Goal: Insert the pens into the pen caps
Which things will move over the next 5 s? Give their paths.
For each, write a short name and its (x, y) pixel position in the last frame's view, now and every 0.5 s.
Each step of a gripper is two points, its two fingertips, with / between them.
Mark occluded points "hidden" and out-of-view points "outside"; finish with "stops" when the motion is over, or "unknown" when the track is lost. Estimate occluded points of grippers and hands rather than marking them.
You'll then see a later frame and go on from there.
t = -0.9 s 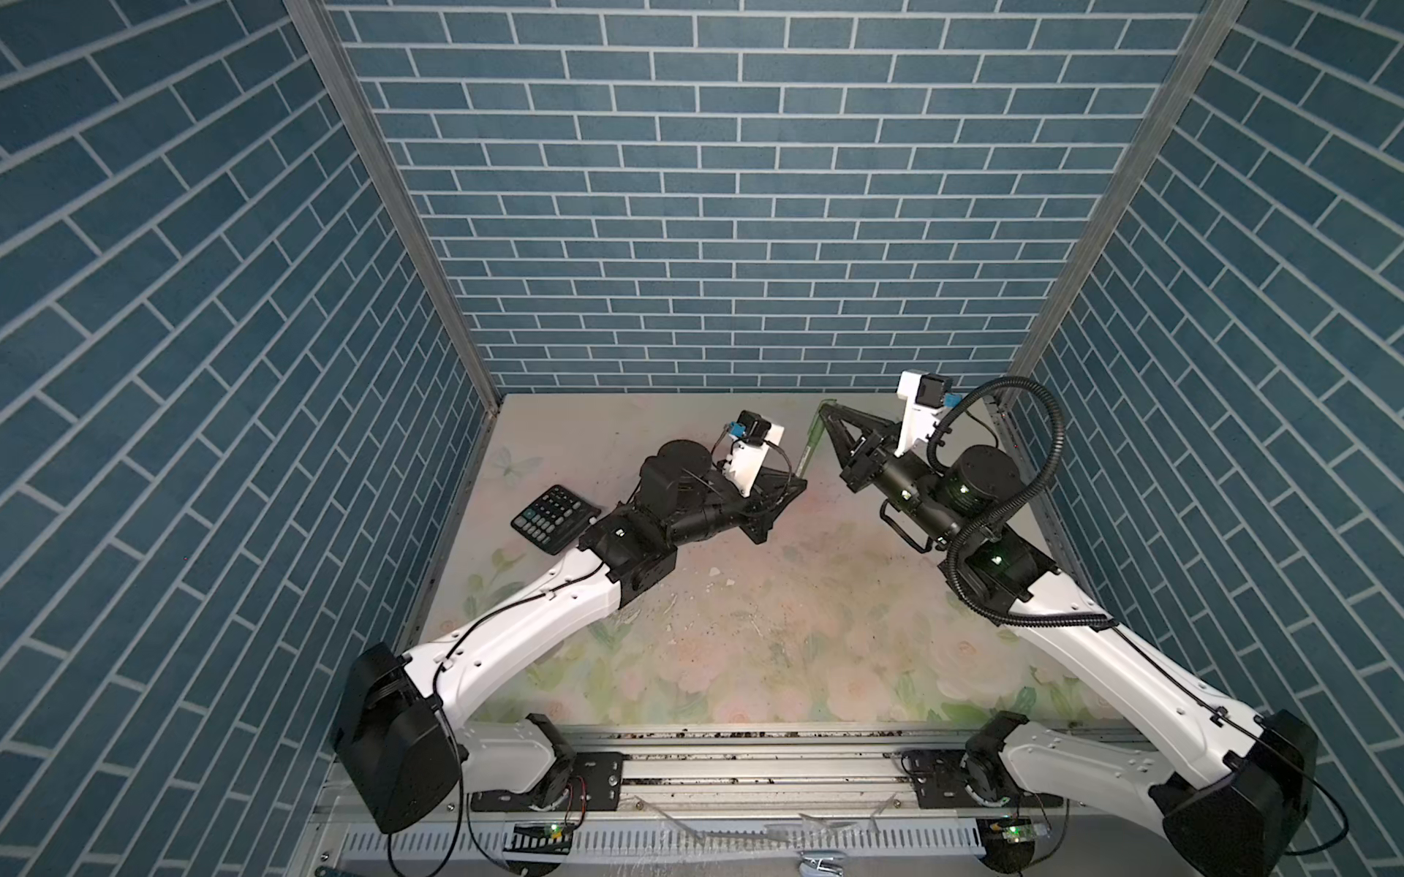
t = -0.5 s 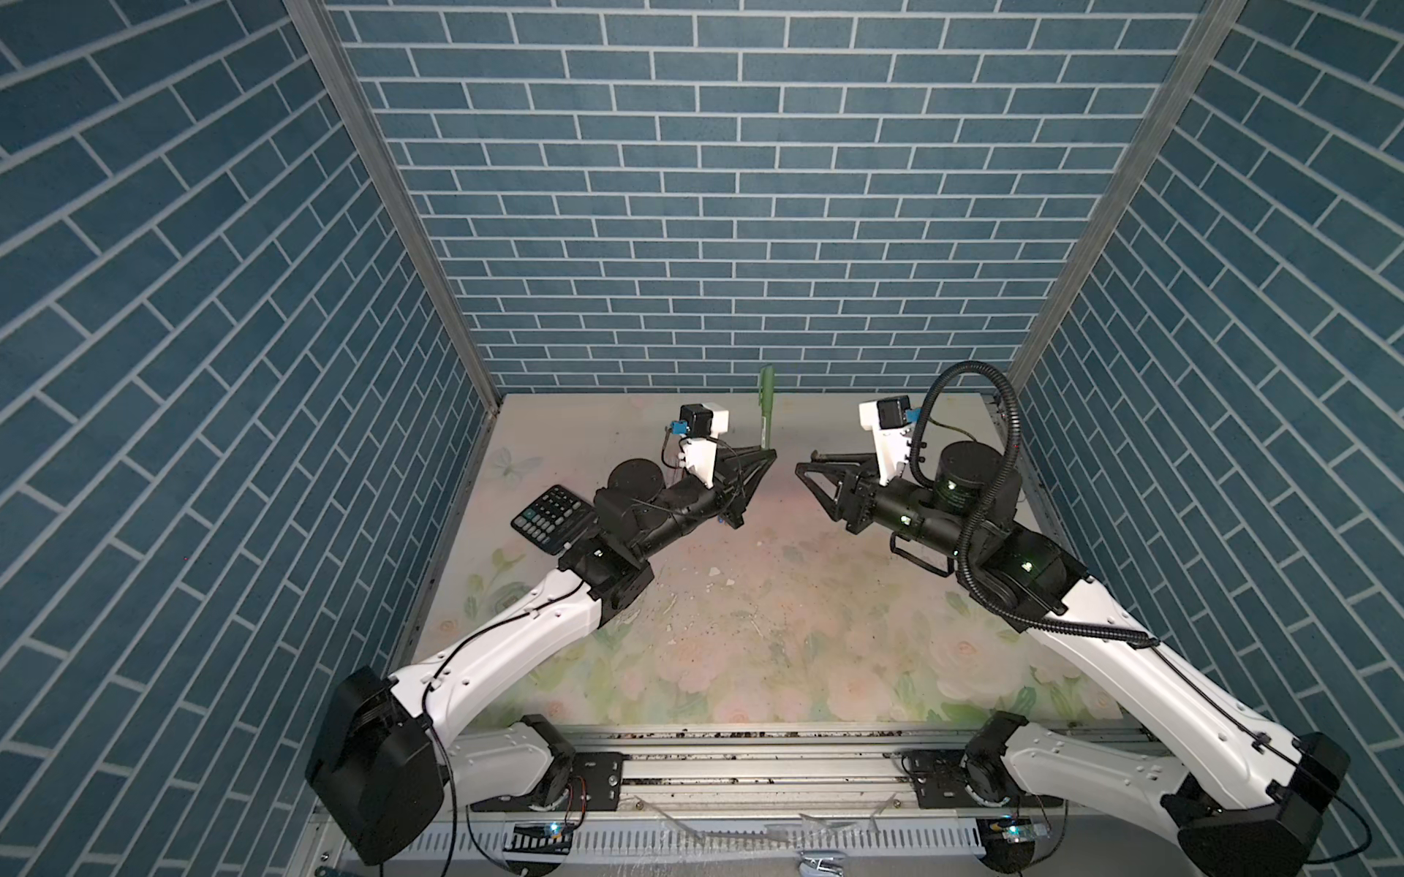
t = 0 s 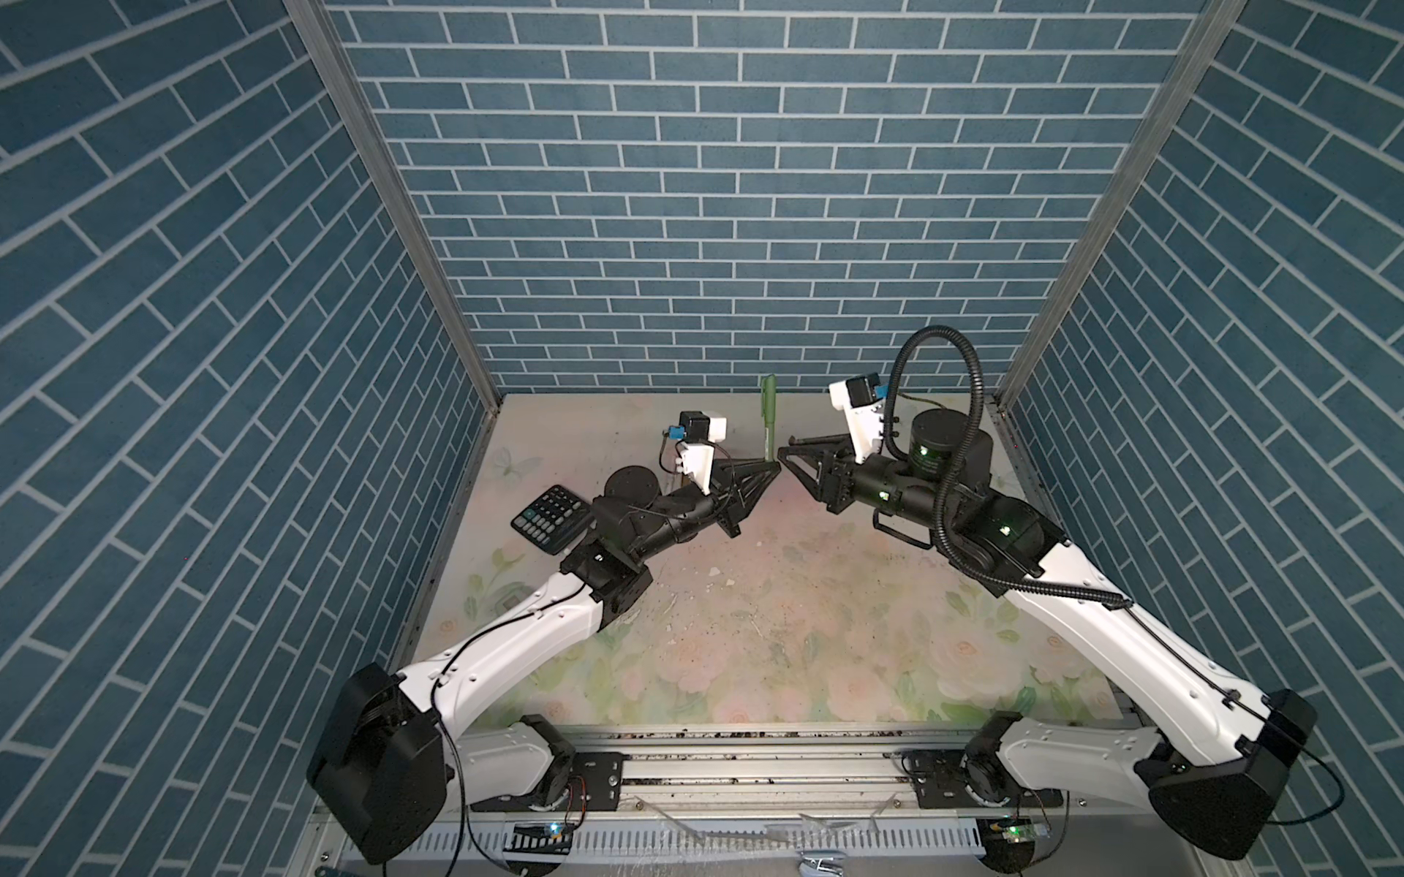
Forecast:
green pen: (770, 419) (770, 419) (775, 413) (776, 437) (766, 481) (765, 486) stops
robot's left gripper: (775, 463)/(778, 466) (776, 466)/(780, 469) (761, 459)/(785, 476) (660, 451)/(704, 449) (657, 454)/(701, 452) (659, 454)/(703, 452) (660, 454)/(703, 452) (656, 448)/(700, 446) (629, 409)/(696, 421) (558, 524)/(621, 528) (533, 542)/(590, 539)
robot's right gripper: (779, 452)/(791, 446) (765, 452)/(772, 448) (770, 449)/(773, 447) (776, 457)/(780, 457) (755, 497)/(763, 497) (756, 498)/(769, 498) (758, 490)/(771, 490) (773, 484)/(789, 484) (808, 498)/(859, 491) (856, 521)/(910, 513) (897, 525)/(953, 522)

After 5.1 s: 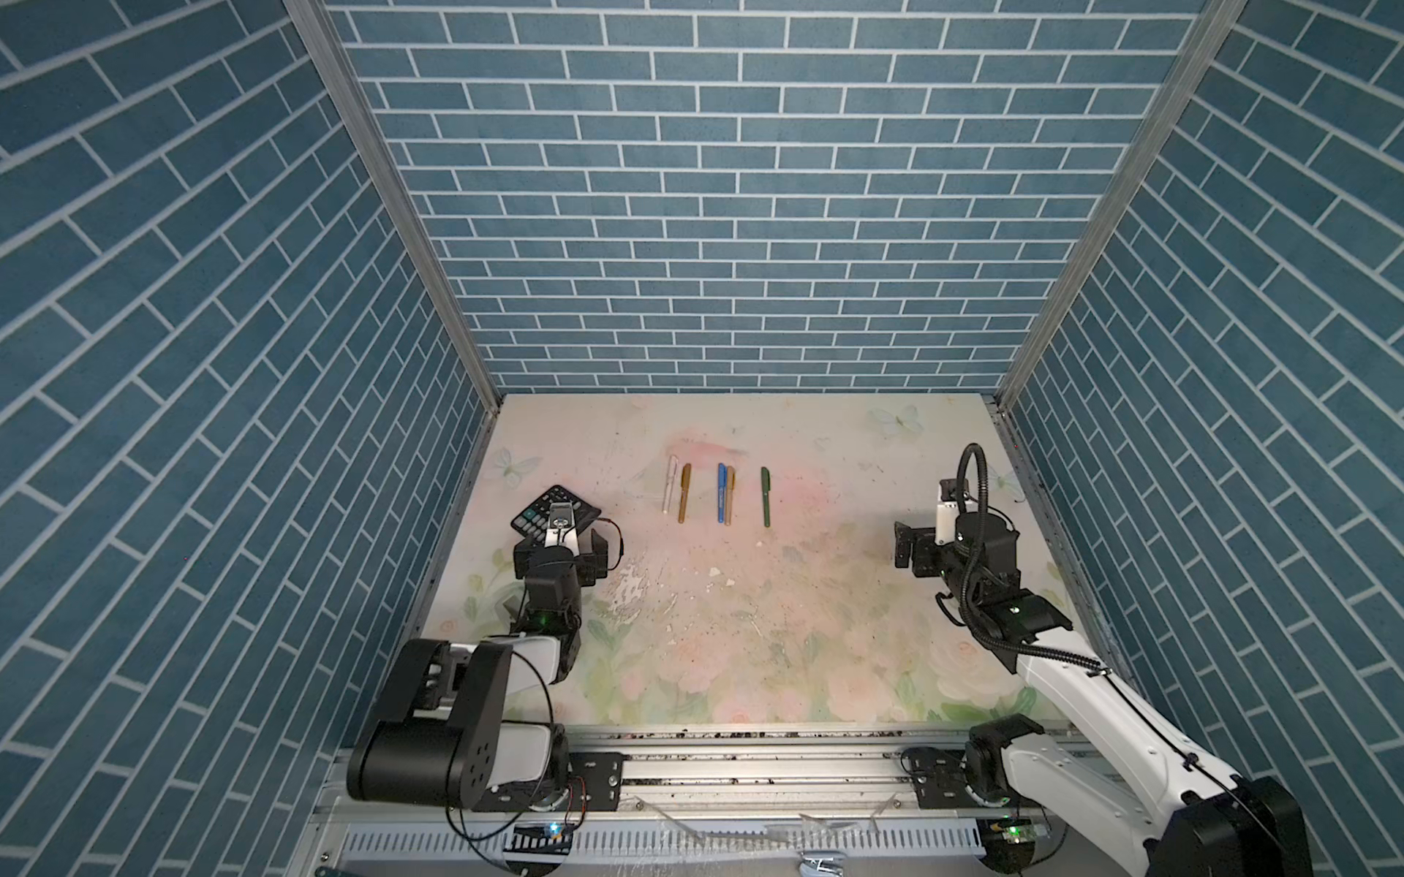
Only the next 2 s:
robot's left gripper: (537, 532)/(594, 530) (554, 504)/(608, 506) stops
robot's right gripper: (899, 525)/(956, 522) (912, 532)/(968, 527) (922, 526)/(976, 526) (944, 514)/(998, 524) (944, 515)/(998, 525)

